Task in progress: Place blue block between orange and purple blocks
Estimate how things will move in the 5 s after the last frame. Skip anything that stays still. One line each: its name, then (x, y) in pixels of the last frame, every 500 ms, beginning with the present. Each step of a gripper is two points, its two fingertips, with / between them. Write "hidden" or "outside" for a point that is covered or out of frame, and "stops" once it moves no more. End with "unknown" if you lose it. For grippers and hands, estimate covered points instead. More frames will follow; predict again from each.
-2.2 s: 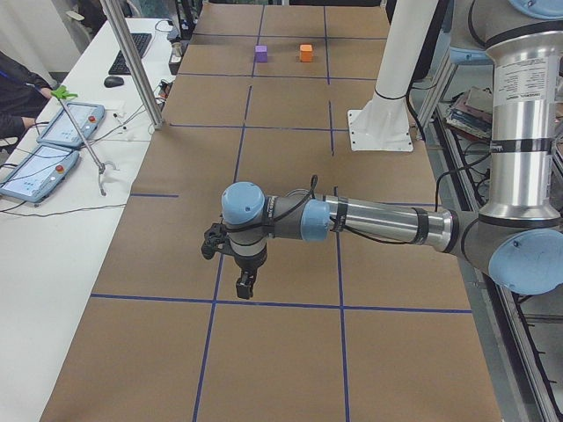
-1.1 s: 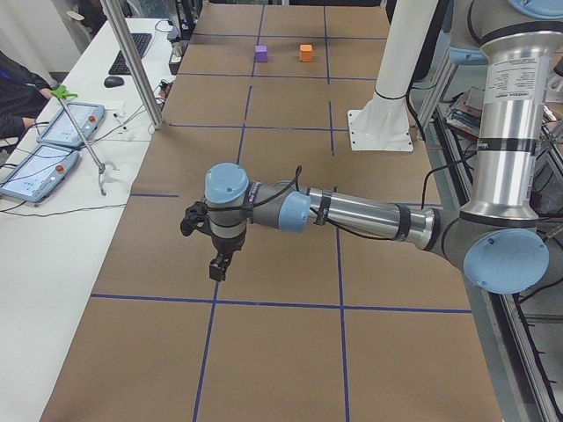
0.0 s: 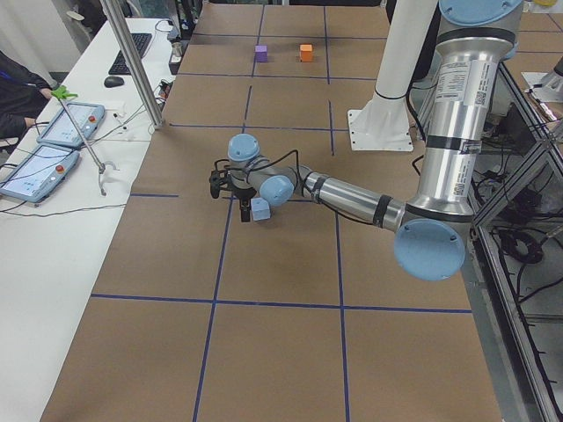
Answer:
light blue block: (260, 208) (260, 208) (260, 208) (259, 199) (258, 164) (264, 130) (273, 124) stops
robot's left gripper: (246, 222)/(246, 200) (256, 214)/(255, 194) (262, 221)/(262, 202) (261, 213)/(261, 202) (249, 170)/(250, 160) (267, 138)/(268, 130) (277, 130)/(277, 123) (272, 130)/(273, 116) (258, 139)/(260, 124) (233, 196)/(242, 175) (235, 276)/(245, 248)
robot's right gripper: (273, 7)/outside (273, 7)/outside (273, 7)/outside (273, 7)/outside (273, 7)/outside (273, 7)/outside (274, 7)/outside (274, 7)/outside (274, 7)/outside (273, 8)/(272, 1) (268, 16)/(266, 10)

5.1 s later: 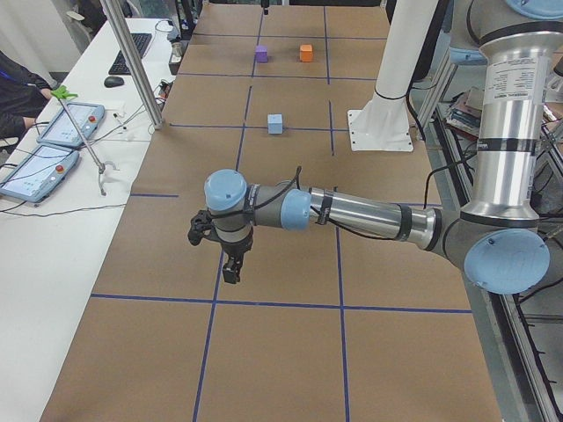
light blue block: (275, 124) (275, 124) (275, 124) (275, 124) (275, 124) (275, 123) (265, 114) (271, 93) (277, 72) (283, 51) (284, 53)
robot's right gripper: (267, 19)/(265, 12) (265, 53)/(263, 45) (269, 96)/(269, 85) (269, 119)/(270, 107) (272, 128)/(273, 115) (274, 131)/(274, 119) (265, 122)/(266, 115) (262, 90)/(263, 84) (275, 65)/(274, 60) (283, 57)/(283, 52) (282, 54)/(283, 46)

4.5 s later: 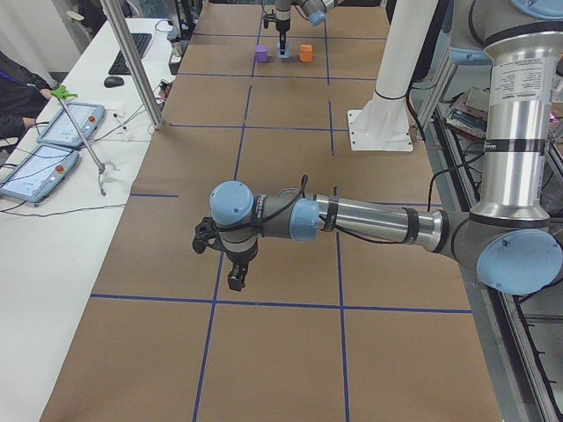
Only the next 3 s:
robot's left gripper: (242, 285)/(252, 255) (241, 284)/(251, 255) (241, 284)/(252, 255) (242, 285)/(252, 256) (246, 292)/(255, 262) (253, 298)/(261, 268) (253, 298)/(262, 267)
robot's right gripper: (283, 57)/(283, 52) (282, 54)/(282, 45) (276, 31)/(276, 23) (279, 6)/outside stops

